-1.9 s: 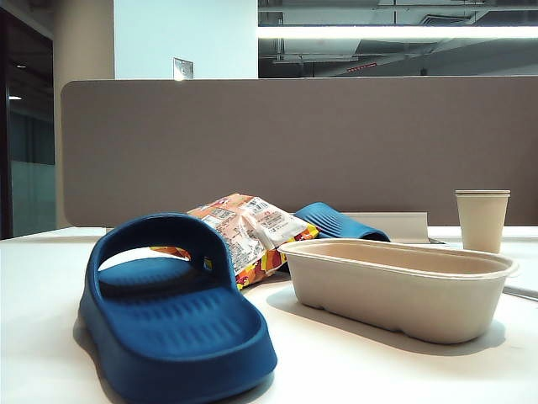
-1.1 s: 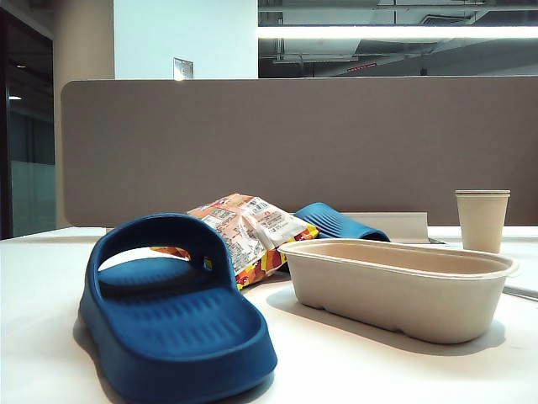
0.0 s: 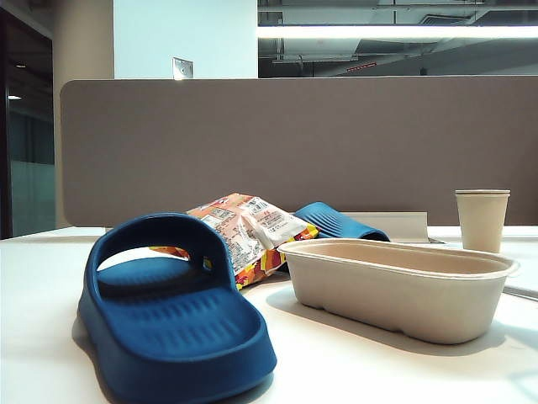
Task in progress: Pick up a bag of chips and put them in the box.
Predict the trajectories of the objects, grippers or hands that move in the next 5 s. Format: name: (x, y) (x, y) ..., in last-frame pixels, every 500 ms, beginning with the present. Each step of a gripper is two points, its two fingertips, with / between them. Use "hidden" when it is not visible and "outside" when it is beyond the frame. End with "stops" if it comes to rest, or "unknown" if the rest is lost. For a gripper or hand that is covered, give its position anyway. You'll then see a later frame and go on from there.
robot's left gripper: outside outside outside (144, 82)/(150, 73) (162, 188)/(179, 160) (172, 209)/(184, 185) (168, 223)/(177, 197) (176, 239)/(183, 202) (191, 243)/(196, 204) (201, 245)/(206, 204) (202, 241)/(205, 212)
robot's right gripper: outside outside outside outside outside (410, 31)/(410, 31) (406, 37)/(407, 37) (404, 47)/(404, 48) stops

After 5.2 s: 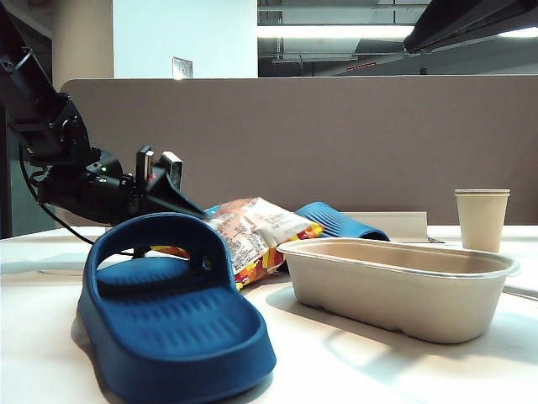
orange bag of chips: (243, 241) (248, 241) (253, 233) (256, 193) (282, 133) (368, 125) (435, 160) (434, 192) (437, 210) (439, 217) (439, 218)
beige paper box: (398, 288) (398, 288) (398, 288) (398, 288) (398, 288) (398, 288) (398, 288) (399, 287) (406, 280) (413, 276) (416, 280)
robot's left gripper: (206, 240)/(209, 219) (209, 237)/(210, 230) (211, 225)/(212, 223) (218, 182)/(218, 180) (234, 129)/(234, 126) (315, 116)/(314, 114) (375, 130)/(375, 128) (376, 150)/(376, 148) (380, 175)/(380, 173) (384, 189)/(384, 188) (386, 179)/(386, 177)
robot's right gripper: (403, 50)/(403, 50) (403, 51)/(403, 51) (404, 52)/(404, 52) (406, 54)/(406, 54) (425, 62)/(425, 62) outside outside outside stops

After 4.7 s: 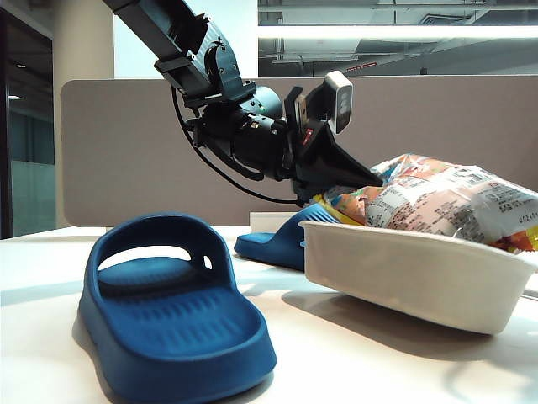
beige paper box: (416, 274) (416, 285) (418, 292) (424, 295) stops
robot's left gripper: (384, 187)/(385, 185) (387, 166)/(387, 164) (383, 175)/(383, 173) (370, 202)/(371, 198) (355, 225)/(358, 212) (329, 219)/(334, 199) (284, 17)/outside outside outside outside outside

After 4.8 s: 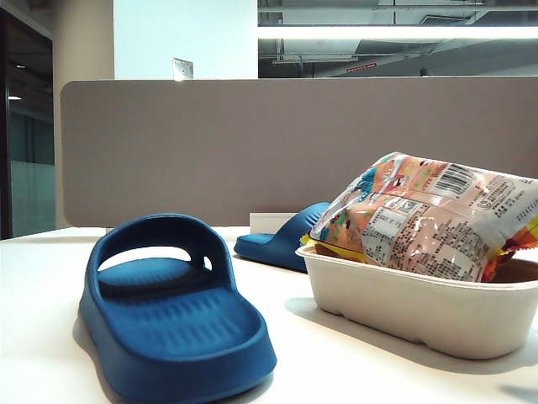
robot's left gripper: outside outside (15, 77)/(19, 69) (8, 146)/(15, 143) (3, 202)/(9, 201) (1, 212)/(8, 211) (3, 214)/(5, 214) (3, 214)/(5, 214) (3, 214)/(5, 214) outside outside
robot's right gripper: outside outside outside (496, 98)/(496, 98) (512, 152)/(512, 152) (517, 209)/(517, 209) (520, 230)/(520, 230) (520, 230)/(520, 230) (520, 230)/(520, 230) (520, 184)/(520, 184) outside

